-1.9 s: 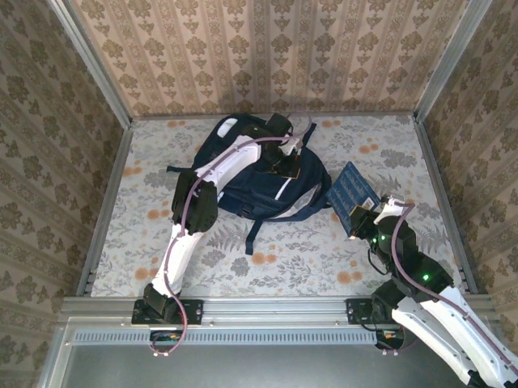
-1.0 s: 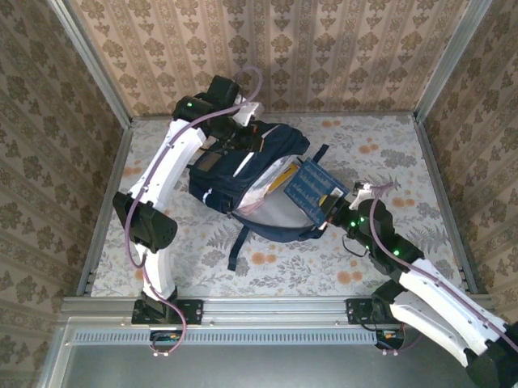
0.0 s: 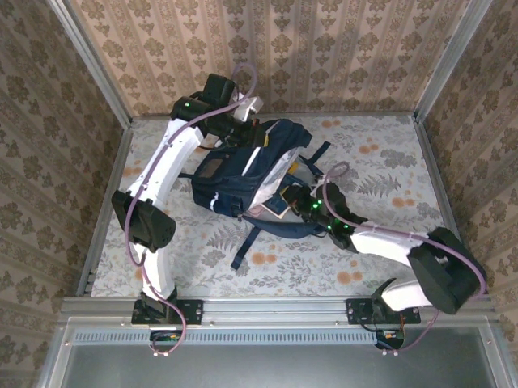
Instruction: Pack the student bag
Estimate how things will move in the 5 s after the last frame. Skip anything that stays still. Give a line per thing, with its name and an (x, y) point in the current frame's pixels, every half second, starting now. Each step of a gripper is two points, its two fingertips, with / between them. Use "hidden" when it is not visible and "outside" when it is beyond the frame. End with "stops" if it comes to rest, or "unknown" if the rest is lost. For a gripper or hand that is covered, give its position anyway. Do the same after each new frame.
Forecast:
robot's left gripper: (267, 143)/(267, 143) (270, 141)/(270, 141) (259, 138)/(259, 138) (257, 141)/(257, 141) (269, 157)/(269, 157) (284, 179)/(284, 179) (285, 181)/(285, 181) (286, 180)/(286, 180) (276, 171)/(276, 171) (264, 153)/(264, 153) (258, 143)/(258, 143)
robot's right gripper: (282, 191)/(283, 193) (251, 176)/(252, 178) (240, 167)/(250, 176) (269, 180)/(280, 188) (304, 184)/(317, 189) (304, 187)/(315, 192) (298, 199)/(307, 207) (296, 202)/(302, 209) (295, 199)/(296, 199) (300, 199)/(300, 199) (301, 184)/(302, 184)

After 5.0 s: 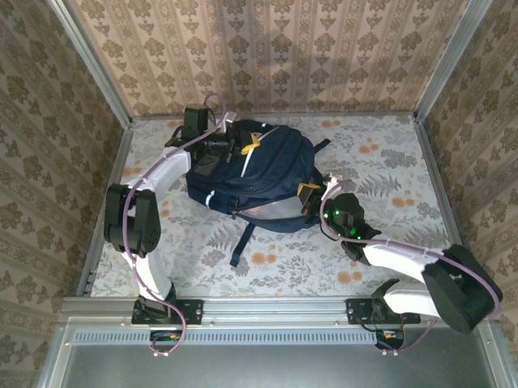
robot's left gripper: (258, 143)/(258, 143) (241, 134)/(241, 134) (230, 121)/(230, 121) (236, 153)/(241, 148) (247, 181)/(258, 179) (272, 194)/(281, 193) (289, 181)/(298, 178) (236, 163)/(249, 159) (239, 179)/(252, 177) (250, 184)/(262, 182) (252, 185)/(256, 185)
robot's right gripper: (302, 184)/(302, 184) (281, 175)/(282, 174) (282, 180)/(289, 175) (302, 195)/(311, 193) (301, 205)/(312, 203) (324, 213)/(335, 218) (315, 190)/(325, 196) (314, 180)/(324, 186) (314, 181)/(324, 186) stops

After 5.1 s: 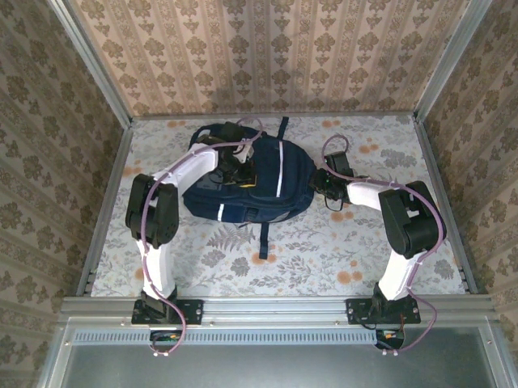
robot's left gripper: (253, 185)/(253, 185) (251, 180)/(251, 180) (250, 164)/(250, 164) (248, 163)/(248, 163) (249, 162)/(249, 162) (247, 162)/(247, 162) (243, 163)/(243, 163) (243, 162)/(243, 162) (243, 163)/(243, 163) (242, 165)/(242, 165) (239, 166)/(239, 166)
robot's right gripper: (312, 181)/(320, 186) (315, 178)/(325, 184) (290, 202)/(299, 200) (269, 221)/(277, 215) (261, 211)/(269, 206) (274, 207)/(274, 206) (271, 210)/(276, 206) (265, 213)/(272, 208) (260, 206)/(265, 203) (267, 205)/(269, 204) (273, 204)/(276, 203)

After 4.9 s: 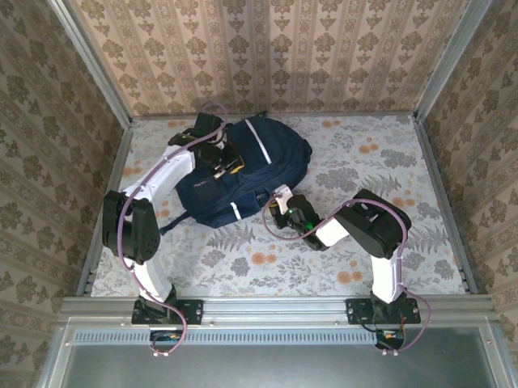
robot's left gripper: (239, 166)/(239, 166) (242, 168)/(242, 168) (241, 168)/(241, 168) (242, 169)/(242, 169) (243, 171)/(244, 171) (242, 169)/(242, 169) (242, 170)/(242, 170) (239, 168)/(239, 168) (249, 173)/(249, 173) (210, 201)/(223, 191) (211, 221)/(220, 205)
robot's right gripper: (273, 204)/(275, 203) (278, 206)/(280, 204) (290, 206)/(294, 203) (280, 212)/(288, 207) (266, 211)/(278, 204) (273, 203)/(274, 203) (282, 202)/(283, 201) (283, 203)/(284, 202) (277, 220)/(278, 219) (261, 224)/(262, 223) (259, 224)/(260, 223)

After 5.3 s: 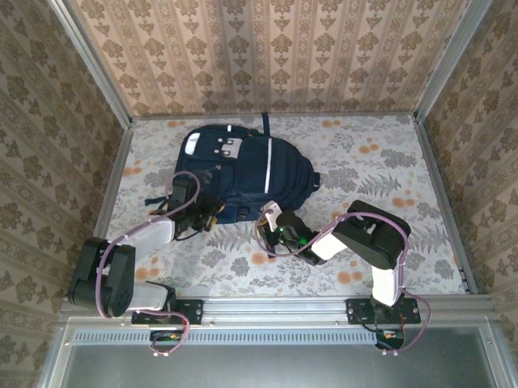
navy blue backpack: (243, 174) (243, 174) (242, 173) (241, 172) (239, 170) (238, 169) (237, 168) (231, 169) stops
robot's left gripper: (215, 218)/(221, 207) (212, 214)/(212, 214) (202, 211)/(202, 211) (194, 203)/(198, 199) (211, 221)/(221, 210) (227, 219)/(235, 207) (227, 210)/(227, 210) (215, 211)/(215, 211) (197, 214)/(203, 209) (215, 231)/(223, 218) (223, 226)/(229, 216)
robot's right gripper: (258, 225)/(259, 224) (261, 226)/(262, 225) (270, 226)/(271, 226) (273, 225)/(274, 224) (265, 225)/(266, 225) (263, 224)/(264, 223) (261, 223)/(262, 222) (262, 226)/(263, 225) (255, 227)/(256, 227) (250, 228)/(250, 227) (249, 228)/(250, 228)

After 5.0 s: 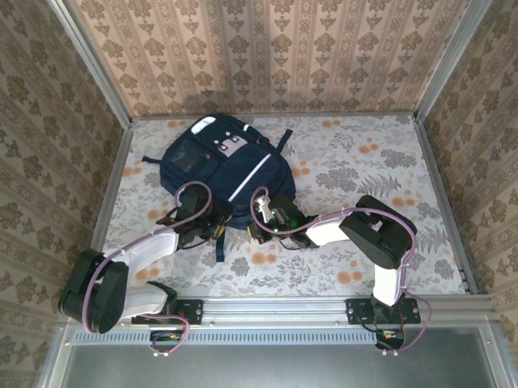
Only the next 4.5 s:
robot's left gripper: (224, 225)/(229, 216) (228, 223)/(233, 213) (234, 212)/(234, 212) (233, 213)/(233, 213) (228, 213)/(228, 213) (186, 212)/(191, 206) (207, 231)/(213, 221) (210, 224)/(214, 214) (219, 217)/(219, 217) (218, 217)/(218, 217)
robot's right gripper: (249, 228)/(250, 228) (249, 228)/(249, 228) (252, 226)/(253, 226) (264, 224)/(264, 224) (263, 225)/(264, 225) (232, 230)/(232, 230) (228, 227)/(229, 227) (228, 228)/(229, 227) (229, 228)/(230, 228) (240, 227)/(240, 227)

